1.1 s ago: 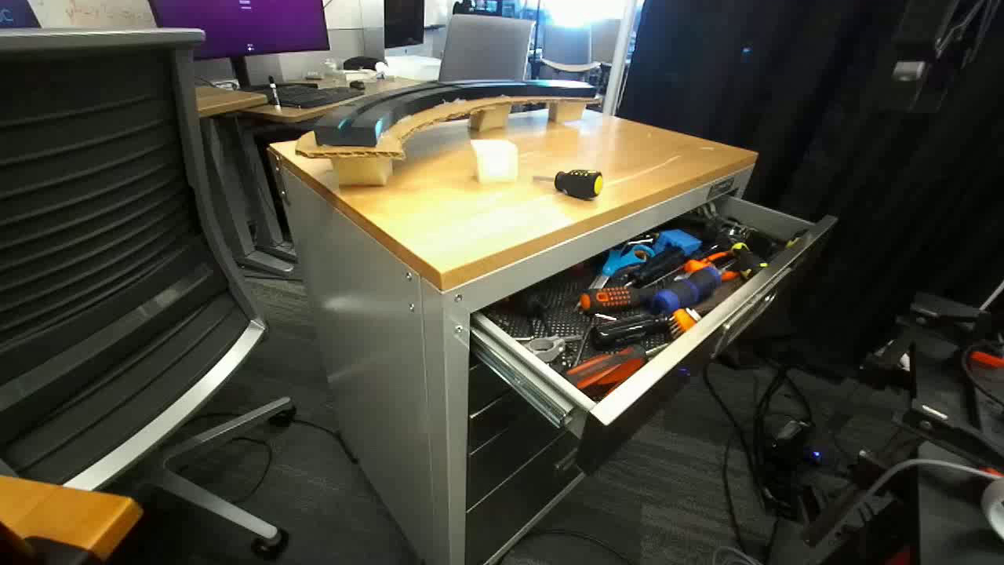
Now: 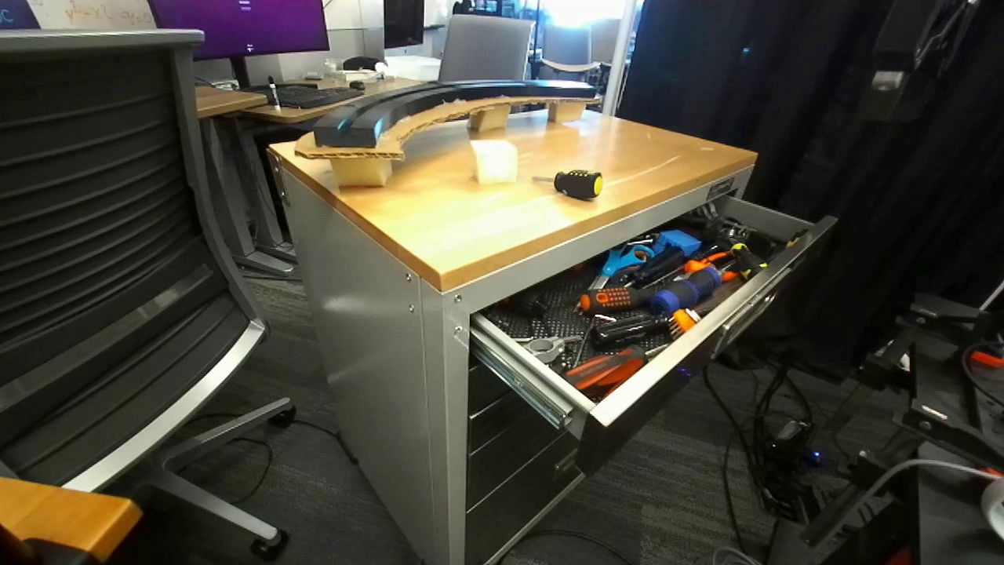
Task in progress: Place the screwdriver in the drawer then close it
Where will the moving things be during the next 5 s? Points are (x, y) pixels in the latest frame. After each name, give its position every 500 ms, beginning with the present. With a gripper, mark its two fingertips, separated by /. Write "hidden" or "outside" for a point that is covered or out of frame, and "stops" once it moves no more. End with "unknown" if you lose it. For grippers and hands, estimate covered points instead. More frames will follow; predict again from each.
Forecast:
stubby black and yellow screwdriver: (574, 184) (574, 184) (574, 184) (574, 184) (574, 184) (586, 188) (629, 204) (695, 259) (656, 329) stops
gripper: (892, 122)/(870, 123) (748, 161)/(721, 167) (616, 170)/(573, 175) (564, 153)/(517, 162) (584, 178)/(539, 198) (574, 181)/(553, 191) (623, 205)/(611, 215) (686, 253)/(680, 265) (679, 273)/(668, 297) (729, 255)/(712, 293) (828, 320)/(818, 349)

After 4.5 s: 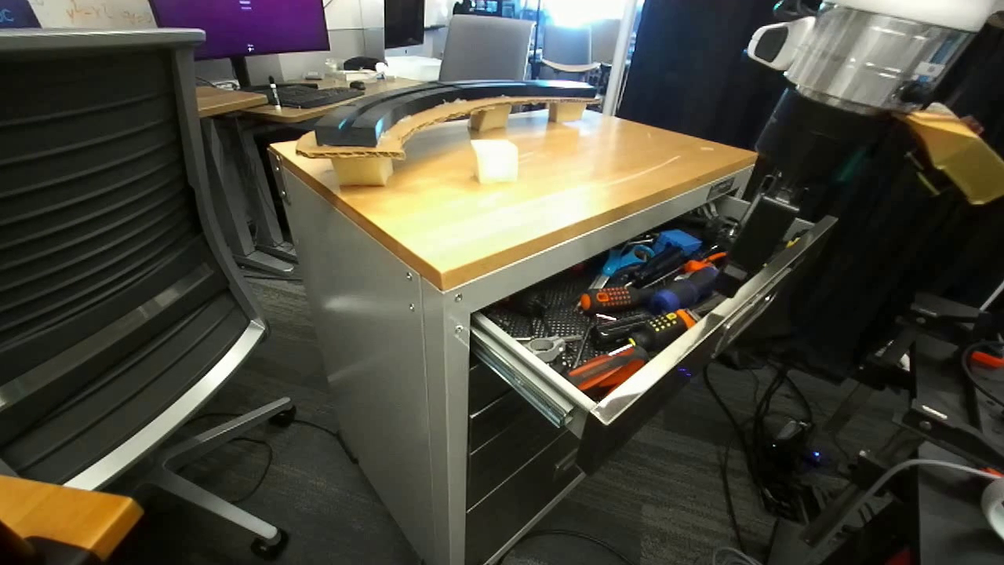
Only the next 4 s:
metal tool drawer with black front: (654, 314) (654, 314) (654, 314) (641, 309) (619, 300) (597, 292) (584, 286) stops
gripper: (737, 254)/(720, 293) (827, 327)/(818, 354) (747, 380)/(746, 381) (678, 341)/(675, 343) (598, 312)/(593, 314) (559, 339)/(555, 340) (528, 342)/(524, 344) (653, 338)/(629, 358) (799, 344)/(785, 388)

